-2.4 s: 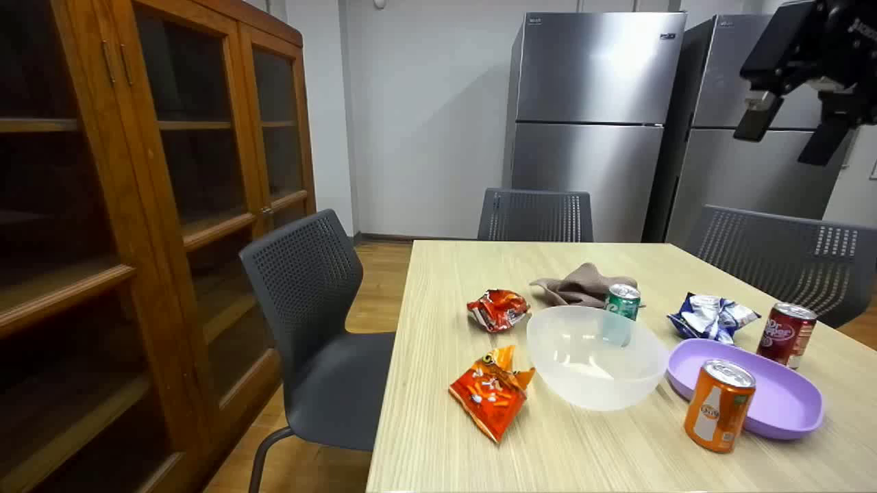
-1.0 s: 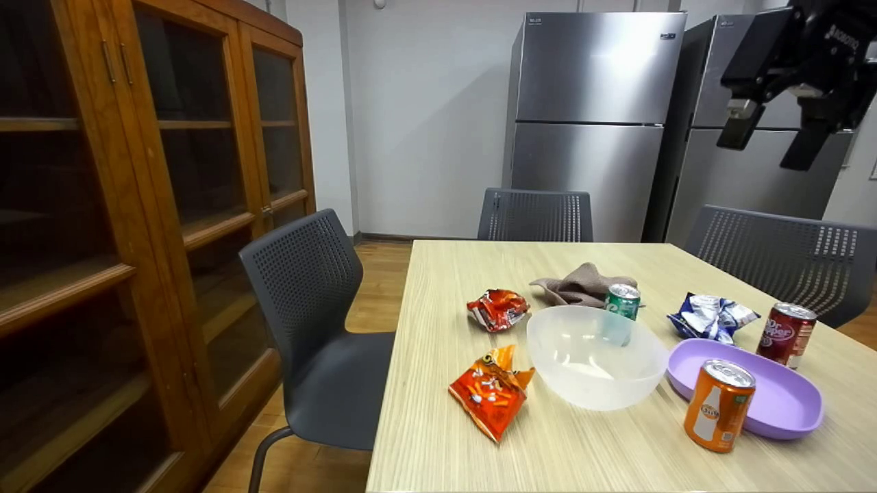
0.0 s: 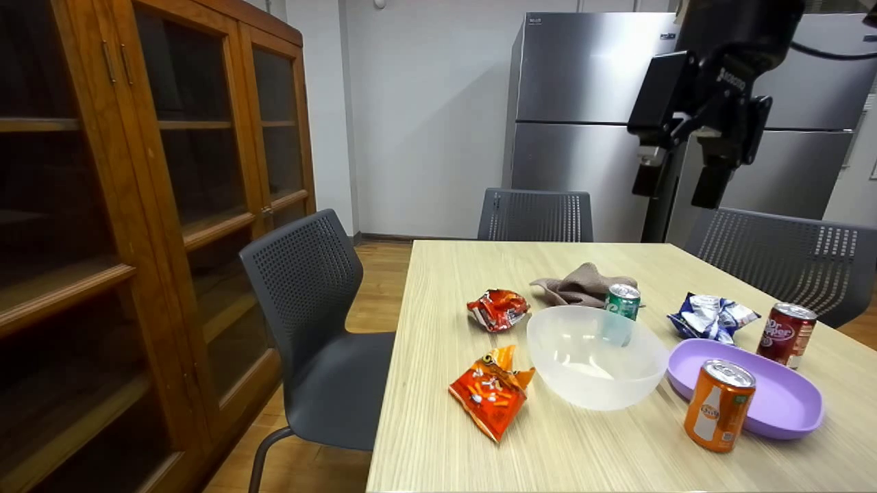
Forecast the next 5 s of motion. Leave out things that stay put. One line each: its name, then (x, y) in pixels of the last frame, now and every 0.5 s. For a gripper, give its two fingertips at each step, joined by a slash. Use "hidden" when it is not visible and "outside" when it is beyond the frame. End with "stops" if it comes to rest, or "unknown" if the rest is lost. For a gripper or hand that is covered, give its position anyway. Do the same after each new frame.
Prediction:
gripper: (698, 206)/(650, 198) (636, 244)/(589, 247) (589, 281)/(542, 290) (590, 282)/(543, 291) (586, 298)/(546, 318) (560, 322)/(519, 348) (533, 328)/(493, 355) (521, 333)/(485, 364) (509, 350)/(471, 379) (505, 360)/(467, 387) (497, 368)/(472, 386)

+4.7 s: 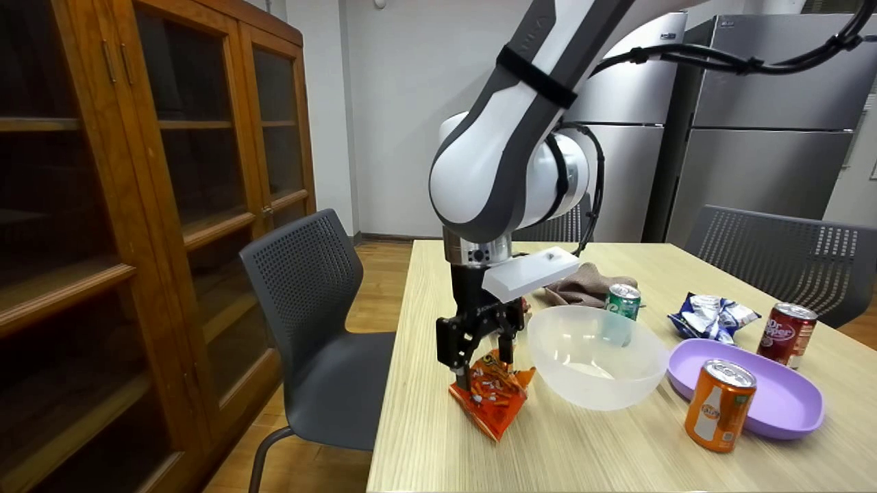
orange snack bag: (492, 392) (482, 394) (479, 376) (479, 347) (480, 318) (524, 313) (569, 322) (594, 337) (600, 343) stops
gripper: (503, 361)/(466, 387) (491, 372)/(476, 382) (480, 373)/(480, 374) (464, 341)/(463, 341) (477, 297)/(477, 298) (529, 294)/(529, 294) (578, 302)/(577, 302) (601, 319)/(601, 319) (612, 329)/(612, 329) stops

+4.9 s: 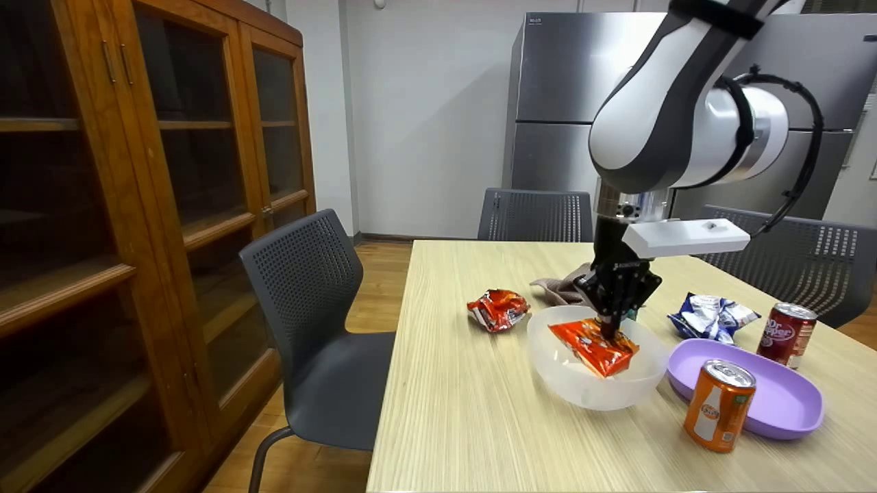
orange snack bag: (598, 345) (598, 349) (598, 353) (599, 358) stops
gripper: (609, 335)/(608, 335) (608, 328)/(607, 328) (606, 339)/(606, 340) (607, 347)/(598, 349) (609, 331)/(571, 338) (590, 291)/(539, 299) (582, 286)/(531, 294) (575, 292)/(521, 296) (549, 295)/(495, 293) (533, 292)/(483, 286) (517, 292)/(472, 284)

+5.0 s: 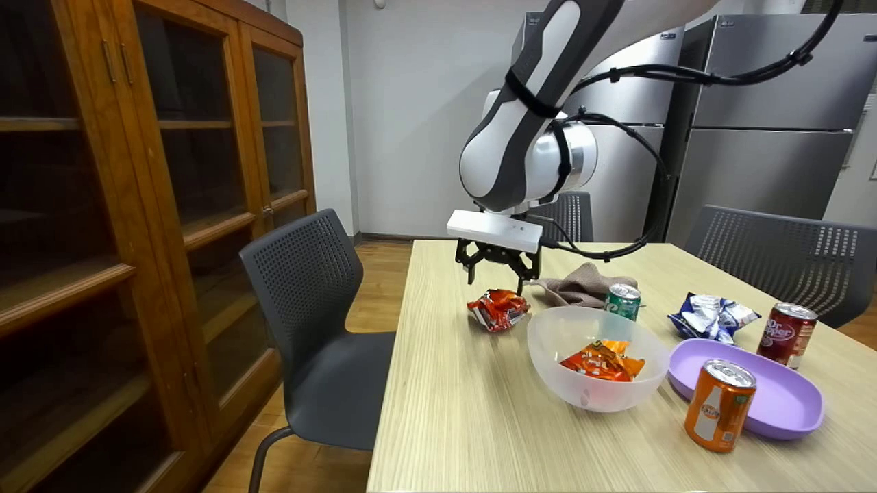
crumpled red snack bag: (497, 311) (497, 311) (497, 311) (492, 305) (489, 304) (505, 296) (520, 288) (536, 282) (563, 299) (576, 318) (580, 330)
gripper: (517, 292)/(472, 284) (508, 295)/(467, 284) (499, 296)/(465, 287) (486, 294)/(475, 291) (481, 292)/(480, 292) (477, 274)/(477, 274) (493, 258)/(492, 258) (528, 264)/(527, 264) (557, 280)/(556, 280) (567, 302)/(567, 302) (565, 333)/(565, 333)

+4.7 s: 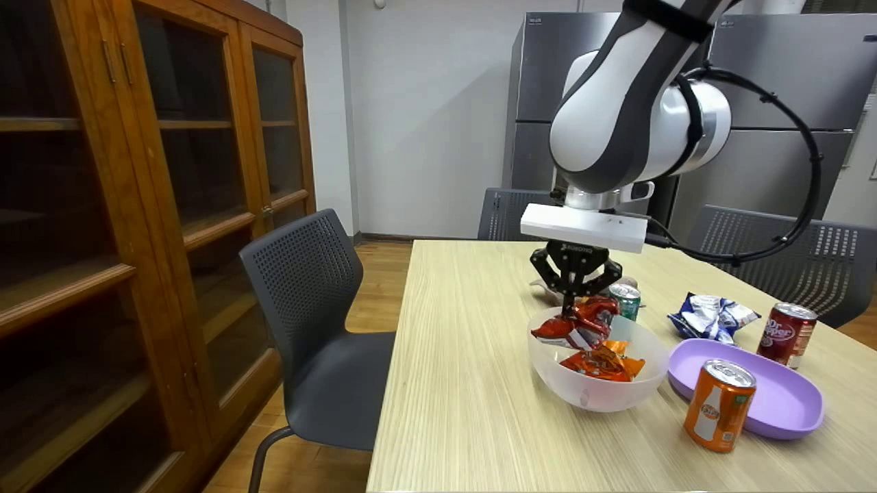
crumpled red snack bag: (578, 325) (581, 333) (584, 341) stops
gripper: (567, 312)/(567, 312) (566, 342)/(565, 342) (567, 350)/(567, 350) (578, 337)/(549, 330) (593, 300)/(535, 287) (609, 272)/(552, 259) (642, 258)/(584, 247) (688, 262)/(628, 253) (712, 273)/(652, 265) (688, 287)/(632, 280) (659, 293)/(608, 288)

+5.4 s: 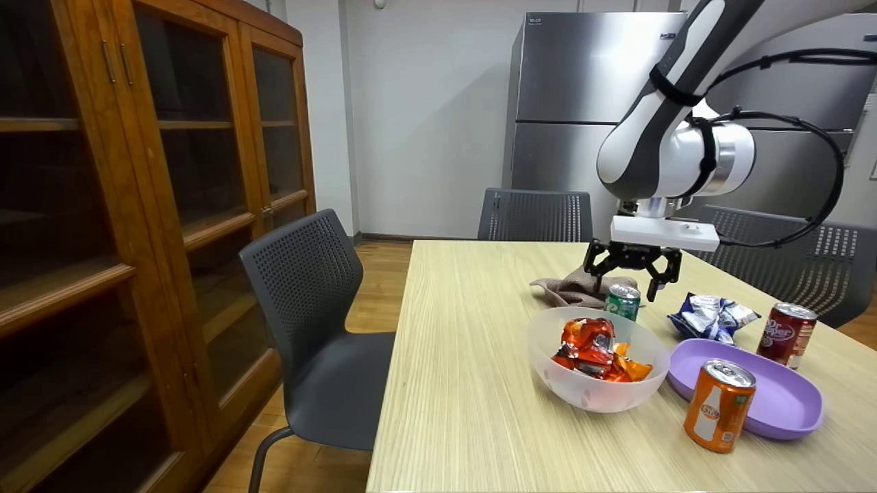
green soda can: (619, 315) (616, 315) (613, 304) (628, 298) (667, 299) (712, 317) (743, 334) (738, 337) (734, 340) (729, 341) (726, 342)
gripper: (647, 298)/(598, 294) (636, 306)/(602, 303) (633, 296)/(601, 293) (645, 284)/(611, 281) (692, 290)/(654, 286) (740, 309)/(697, 303) (772, 325)/(725, 317) (771, 330)/(724, 322) (764, 331)/(719, 324) (759, 332)/(714, 324) (755, 334)/(711, 326)

